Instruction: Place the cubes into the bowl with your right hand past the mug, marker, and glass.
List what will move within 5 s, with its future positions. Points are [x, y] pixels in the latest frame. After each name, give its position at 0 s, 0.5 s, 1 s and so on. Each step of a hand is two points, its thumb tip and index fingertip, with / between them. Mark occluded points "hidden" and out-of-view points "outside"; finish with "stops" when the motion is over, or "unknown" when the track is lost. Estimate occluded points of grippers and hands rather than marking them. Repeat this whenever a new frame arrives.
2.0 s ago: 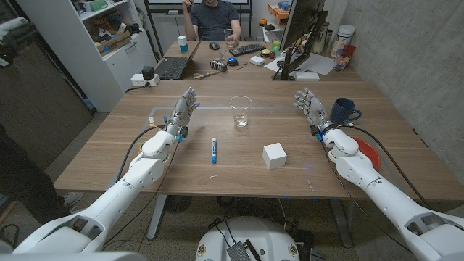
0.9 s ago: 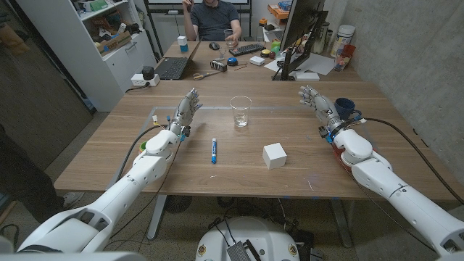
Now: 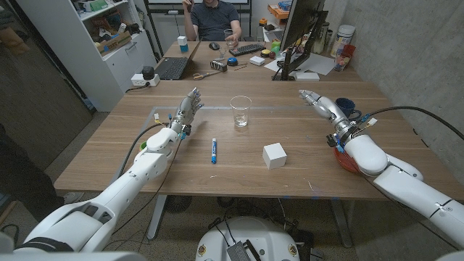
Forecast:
right robot hand: [302, 95]/[299, 91] [293, 101]/[293, 95] [283, 108]/[285, 99] [272, 116]/[277, 104] [267, 125]/[273, 107] [266, 134]/[272, 109] [268, 143]/[273, 112] [268, 149]/[273, 118] [265, 153]/[270, 122] [260, 156]/[267, 126] [258, 161]/[263, 131]

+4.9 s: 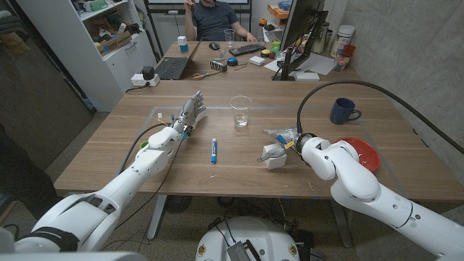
white cube: [275, 156] [274, 157] [275, 160] [278, 161] [278, 160] [276, 158] [277, 154] [279, 147] [282, 138] [285, 133] [288, 128]
right robot hand: [258, 160]/[263, 130] [257, 163]/[260, 135] [260, 165]/[259, 142] [266, 164]/[262, 149] [265, 161]/[265, 150] [263, 158]/[265, 146] [264, 153]/[266, 140] [266, 145]/[268, 133] [268, 137]/[272, 125] [271, 130]/[276, 119] [274, 125]/[279, 114]

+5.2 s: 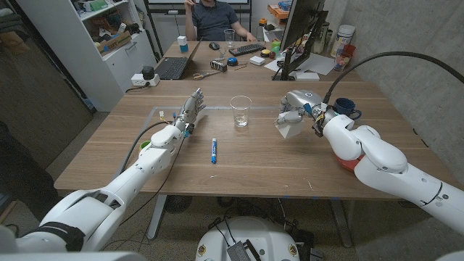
white cube: [289, 125] [298, 120] [307, 116] [318, 114] [330, 115] [342, 117] [352, 121] [362, 126] [364, 130] [359, 133] [355, 136]
right robot hand: [276, 123]/[281, 112] [283, 116]/[289, 106] [292, 112]/[299, 102] [303, 108]/[311, 99] [315, 108]/[323, 100] [326, 109]/[336, 102] [335, 112]/[347, 105] [344, 116]/[356, 109] [347, 119]/[359, 114] [341, 122]/[354, 116] [338, 125]/[349, 120]

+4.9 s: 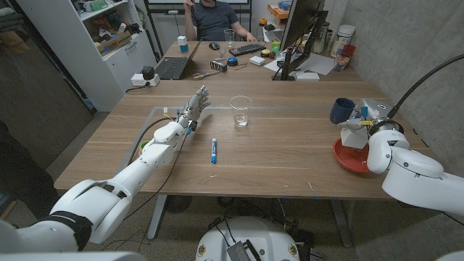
white cube: [355, 136] [352, 139] [351, 143] [350, 146] [348, 149] [348, 150] [348, 151] [335, 147] [329, 146] stops
red bowl: [357, 154] [357, 154] [357, 154] [356, 154] [356, 154] [354, 154] [354, 154] [336, 147] [330, 145] stops
right robot hand: [338, 125]/[349, 119] [336, 128]/[347, 123] [336, 132]/[347, 126] [335, 135]/[345, 129] [334, 138]/[344, 132] [333, 140]/[344, 133] [334, 138]/[343, 132] [332, 134]/[342, 128] [327, 131]/[340, 126] [326, 128]/[339, 123] [326, 122]/[339, 118]

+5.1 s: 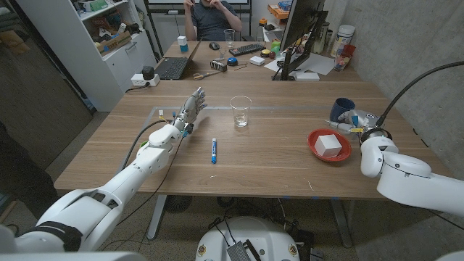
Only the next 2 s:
right robot hand: [326, 121]/[339, 117] [327, 117]/[340, 114] [328, 113]/[342, 109] [330, 108]/[344, 104] [331, 103]/[344, 100]

